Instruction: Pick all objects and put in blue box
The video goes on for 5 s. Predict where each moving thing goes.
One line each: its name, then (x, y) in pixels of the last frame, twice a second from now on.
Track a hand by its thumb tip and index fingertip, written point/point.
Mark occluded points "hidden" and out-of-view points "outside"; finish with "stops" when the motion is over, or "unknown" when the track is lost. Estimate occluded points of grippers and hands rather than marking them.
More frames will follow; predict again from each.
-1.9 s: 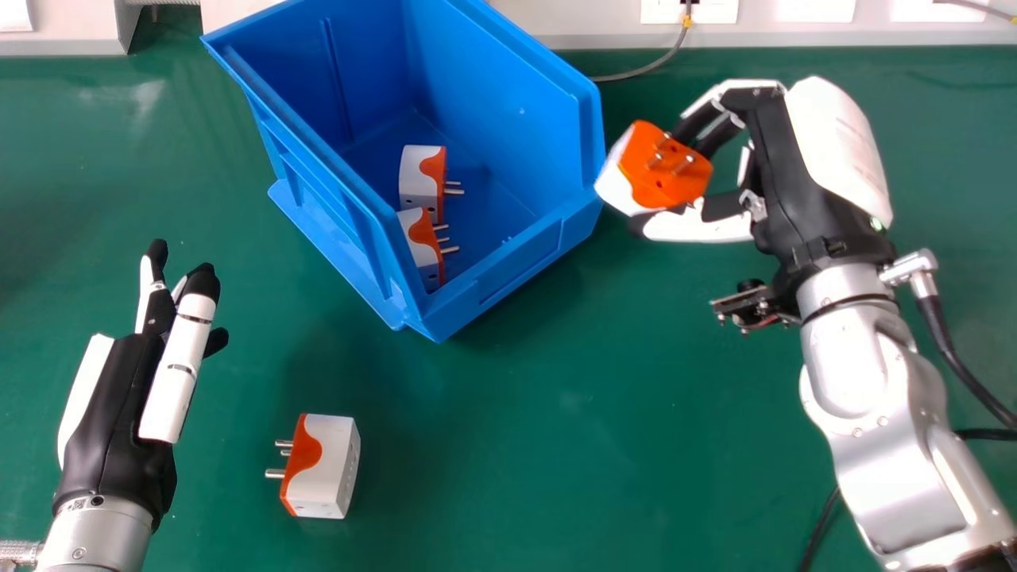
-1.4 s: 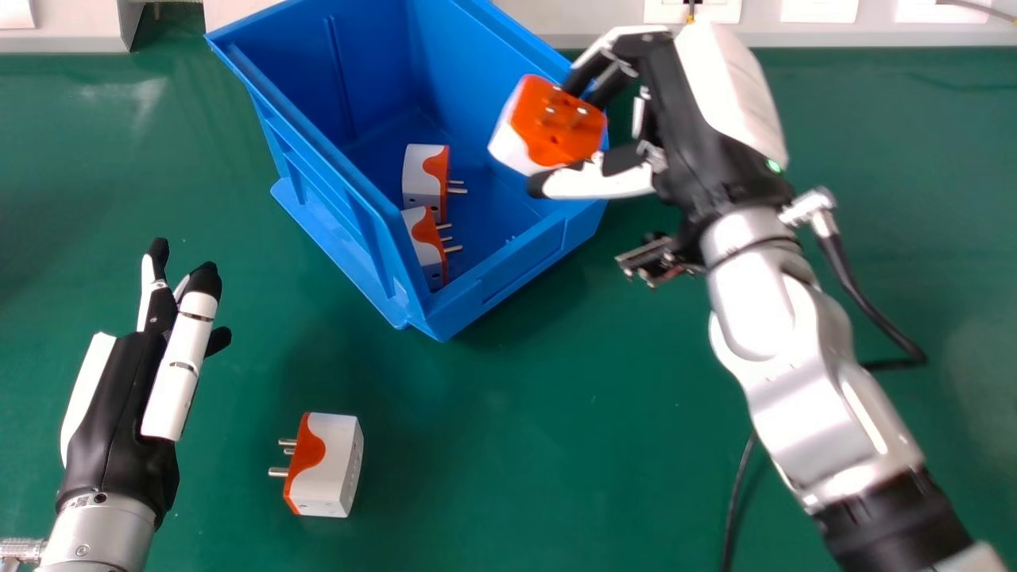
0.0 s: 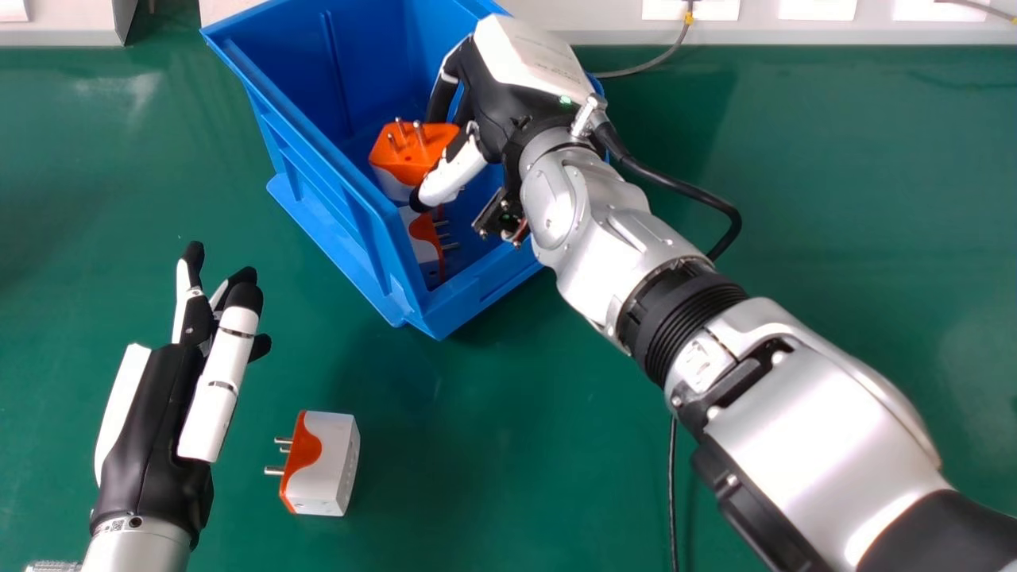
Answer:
white and orange plug adapter: (413, 162) (448, 175) (483, 188) (487, 202) stops
left robot hand: (246, 291)/(194, 249) (252, 280)/(199, 245) (257, 268)/(205, 241) (257, 265)/(206, 239) (252, 268)/(205, 237) (240, 268)/(192, 235) (218, 262)/(168, 240) (212, 264)/(162, 239) (202, 264)/(151, 236) (181, 259)/(121, 228) (183, 254)/(123, 225)
right robot hand: (418, 202)/(432, 130) (399, 188)/(438, 93) (380, 175)/(443, 56) (382, 101)/(462, 11) (440, 154)/(515, 0) (467, 383)/(494, 184) (456, 529)/(464, 323) (413, 552)/(355, 376) (373, 561)/(256, 416) (355, 529)/(210, 417) (365, 531)/(219, 445)

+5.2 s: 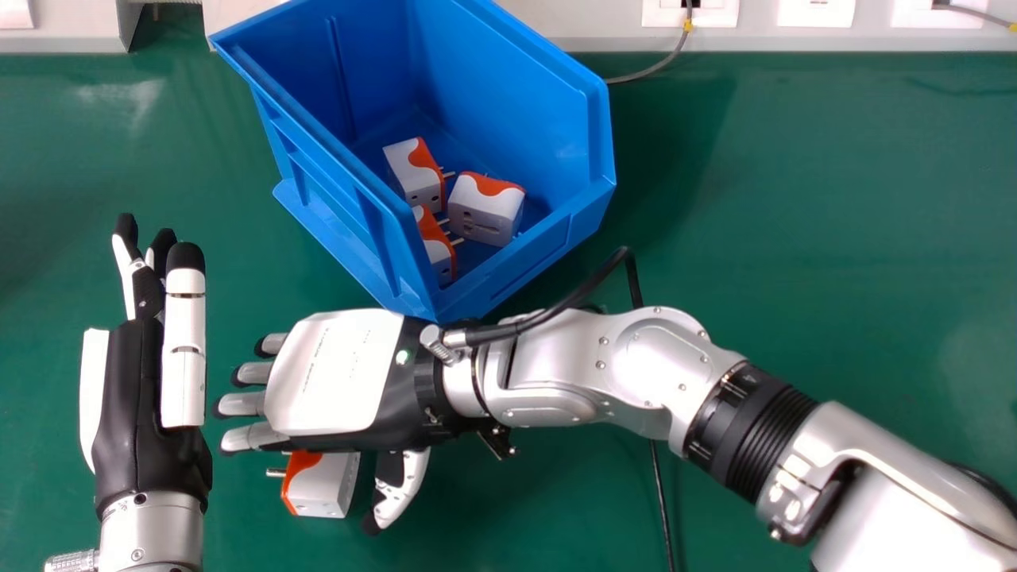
white and orange plug adapter: (319, 466) (319, 466) (319, 468) (318, 470) (333, 477) (342, 477) (342, 469) (348, 467) (421, 481) (474, 420) (517, 320)
left robot hand: (186, 251)/(127, 222) (194, 246)/(135, 221) (199, 244)/(139, 217) (204, 242)/(142, 212) (211, 240)/(147, 211) (215, 237)/(150, 209) (218, 240)/(153, 213) (216, 238)/(151, 211) (203, 227)/(140, 202) stops
right robot hand: (372, 524)/(226, 450) (394, 485)/(240, 453) (398, 482)/(249, 454) (403, 480)/(257, 454) (395, 476)/(283, 456) (392, 473)/(303, 451) (391, 470)/(313, 437) (400, 475)/(323, 432) (478, 520)/(396, 443) (519, 467)/(446, 375) (548, 376)/(494, 272)

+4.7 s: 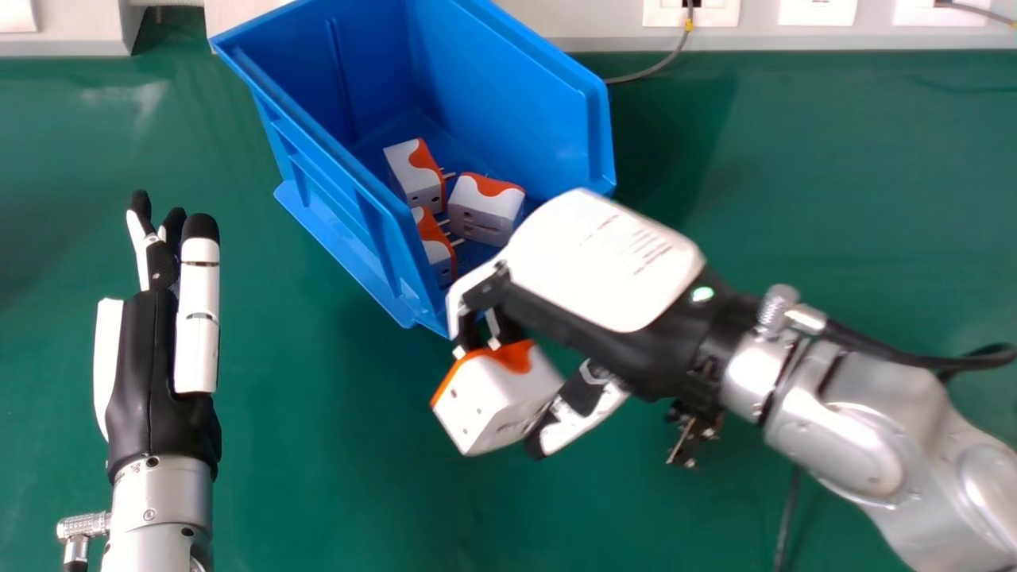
white and orange plug adapter: (496, 396) (531, 270) (517, 197) (471, 161) (426, 125) (420, 138) (422, 161) (419, 171) (462, 204) (465, 225) (460, 234)
right robot hand: (536, 447)/(466, 348) (557, 328)/(513, 221) (540, 259)/(509, 151) (498, 223)/(470, 118) (455, 187)/(430, 86) (452, 196)/(426, 100) (453, 214)/(427, 117) (430, 222)/(415, 99) (422, 219)/(406, 55) (424, 163)/(452, 9) (520, 187)/(612, 2)

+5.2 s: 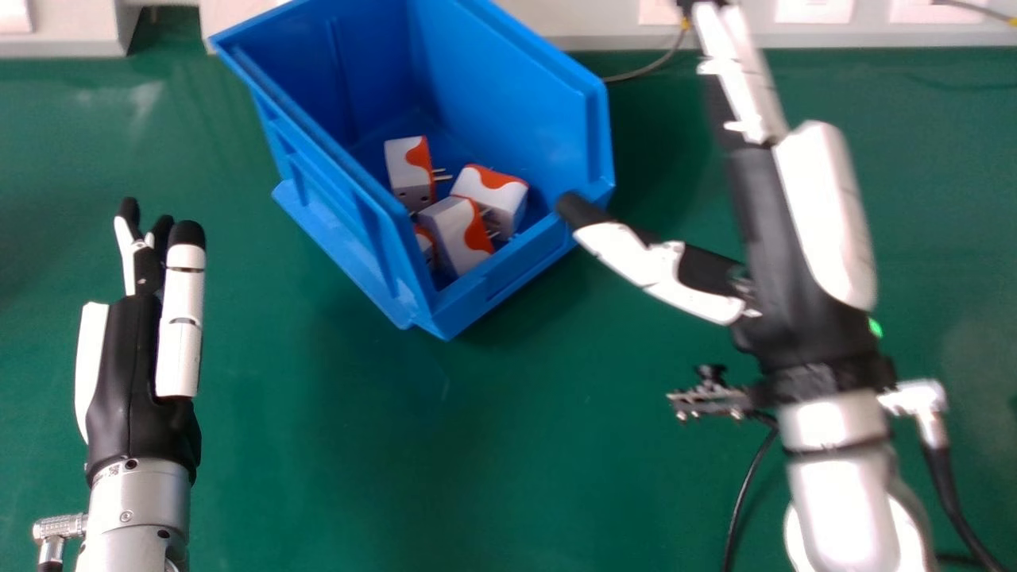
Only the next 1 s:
left robot hand: (188, 229)/(129, 207) (186, 243)/(131, 217) (185, 257)/(133, 228)
right robot hand: (567, 207)/(686, 3) (639, 251)/(723, 99) (710, 295)/(759, 194)

